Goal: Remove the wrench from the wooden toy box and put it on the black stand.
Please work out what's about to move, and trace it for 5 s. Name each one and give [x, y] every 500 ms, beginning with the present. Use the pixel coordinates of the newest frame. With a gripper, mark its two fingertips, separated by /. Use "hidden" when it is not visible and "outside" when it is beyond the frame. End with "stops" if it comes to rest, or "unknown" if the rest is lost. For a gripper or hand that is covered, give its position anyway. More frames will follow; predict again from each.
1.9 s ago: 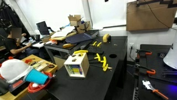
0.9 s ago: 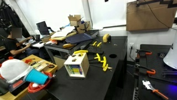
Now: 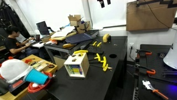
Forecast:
gripper: [109, 5]/[103, 7] [103, 10]/[100, 13] [101, 11]/[100, 15] [99, 13]/[101, 15] [93, 24]/[97, 26] [86, 32]/[90, 33] [81, 37]/[85, 38] [81, 38]/[85, 38] [81, 38]/[85, 38] [81, 38]/[85, 38] [80, 39]/[84, 39]

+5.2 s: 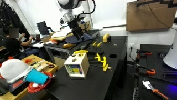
gripper: [79, 40]/[83, 40] [76, 45]/[81, 45] [76, 52]/[81, 51] [77, 47]/[81, 46] [75, 50]/[79, 47] [77, 52]/[82, 49] [80, 54]/[85, 51] [79, 54]/[84, 55] [78, 54]/[82, 55] [80, 52]/[84, 53] [81, 53]/[86, 54]

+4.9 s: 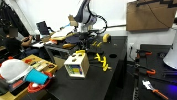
large yellow T-handle wrench: [82, 52] [81, 52] [81, 52] [81, 52] [82, 53] [81, 53] [78, 48] [75, 43] [74, 37] [74, 31] [77, 32]
wooden toy box: [77, 65] [77, 65] [77, 65] [77, 65] [77, 65] [77, 65] [77, 64] [76, 62] [75, 61] [73, 65] [73, 65]
gripper: [81, 53]/[86, 53] [79, 53]/[85, 53] [79, 53]/[86, 52] [80, 53]/[86, 52] [80, 54]/[83, 54] [80, 54]/[82, 54] [75, 51]/[78, 51] [73, 44]/[75, 43] [72, 36]/[74, 36] [71, 30]/[73, 30] [74, 31]/[76, 31]

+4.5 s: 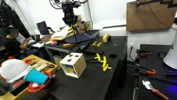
large yellow T-handle wrench: [74, 30] [77, 32] [81, 34] [84, 35] [86, 35] [87, 37] [87, 37] stops
gripper: [71, 30]/[73, 30] [74, 31]/[76, 31] [79, 36]/[81, 35] [83, 34]/[84, 34] [84, 35]/[86, 35] [85, 37]/[87, 36] [85, 37]/[87, 37] [85, 38]/[87, 38] stops

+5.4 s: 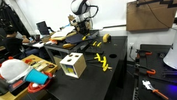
gripper: [85, 39]/[87, 38] [86, 38]/[88, 38] [88, 37]/[89, 37] [87, 37]/[90, 37] [87, 37]/[93, 37] [88, 36]/[95, 36] [89, 32]/[96, 32] [90, 30]/[97, 28] [91, 29]/[98, 27] [90, 30]/[97, 28] [89, 31]/[96, 29]

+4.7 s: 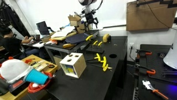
gripper: [89, 30]/[97, 28] [89, 31]/[97, 29] [93, 28]/[101, 25] [97, 26]/[105, 23] [98, 25]/[107, 22] [98, 27]/[106, 23] [101, 26]/[110, 22] [103, 25]/[113, 21] [100, 27]/[109, 24] [94, 30]/[101, 29] [92, 31]/[94, 31]

